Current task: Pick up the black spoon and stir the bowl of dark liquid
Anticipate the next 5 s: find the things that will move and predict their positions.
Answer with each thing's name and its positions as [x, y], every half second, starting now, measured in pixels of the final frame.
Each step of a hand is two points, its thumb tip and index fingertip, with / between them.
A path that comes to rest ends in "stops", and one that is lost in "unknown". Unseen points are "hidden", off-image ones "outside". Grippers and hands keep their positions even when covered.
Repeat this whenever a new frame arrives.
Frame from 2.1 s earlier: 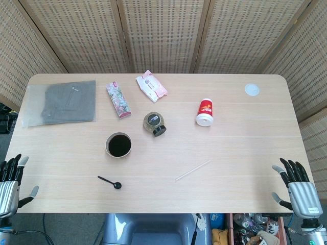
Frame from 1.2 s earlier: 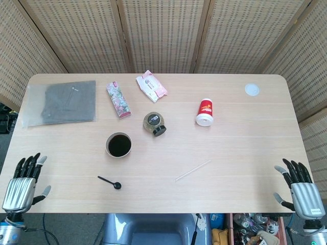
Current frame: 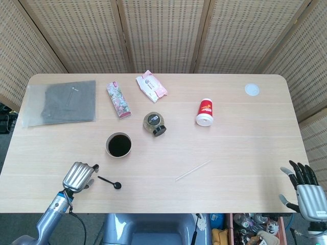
black spoon: [110, 183] [110, 183] [110, 183] [110, 183] [111, 182] [111, 182] [110, 181] [108, 177] [104, 160] [106, 143] [116, 141]
left robot hand: [93, 180]/[98, 170] [96, 180]/[99, 171] [98, 180]/[101, 173] [99, 180]/[103, 173] [100, 179]/[104, 174] [101, 179]/[104, 174] [100, 178]/[103, 172] [97, 175]/[100, 169] [92, 157]/[96, 150] [100, 141]/[104, 135] [112, 139]/[115, 133]
right robot hand: [280, 195]/[281, 167] [281, 196]/[283, 168] [282, 197]/[284, 169] [283, 197]/[285, 169] [285, 197]/[287, 170] [285, 198]/[287, 171] [285, 198]/[288, 171] [286, 198]/[289, 171] [284, 198]/[287, 170] [284, 199]/[287, 171] [287, 199]/[291, 171]

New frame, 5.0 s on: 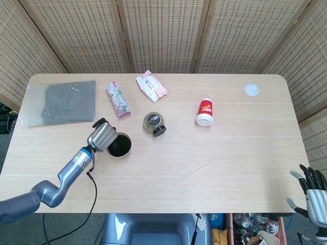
black spoon: [116, 141] [122, 143] [124, 141] [121, 143] [120, 145] [123, 142] [121, 143] hidden hidden [119, 141] [118, 145]
left robot hand: [112, 139]/[115, 133] [120, 140]/[124, 134] [122, 138]/[127, 132] [119, 140]/[124, 134] [117, 142]/[122, 136] [120, 139]/[125, 133] [118, 140]/[123, 135] [122, 143]/[127, 137] [121, 140]/[126, 134] [117, 137]/[121, 131] [115, 141]/[120, 135]
right robot hand: [287, 199]/[291, 171] [291, 199]/[295, 172] [293, 200]/[297, 173] stops

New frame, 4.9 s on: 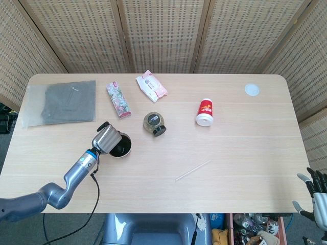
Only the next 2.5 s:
left robot hand: [115, 141]/[120, 135] [117, 142]/[121, 136] [117, 142]/[122, 136] [117, 141]/[122, 135] [107, 139]/[112, 132] [83, 146]/[86, 135]

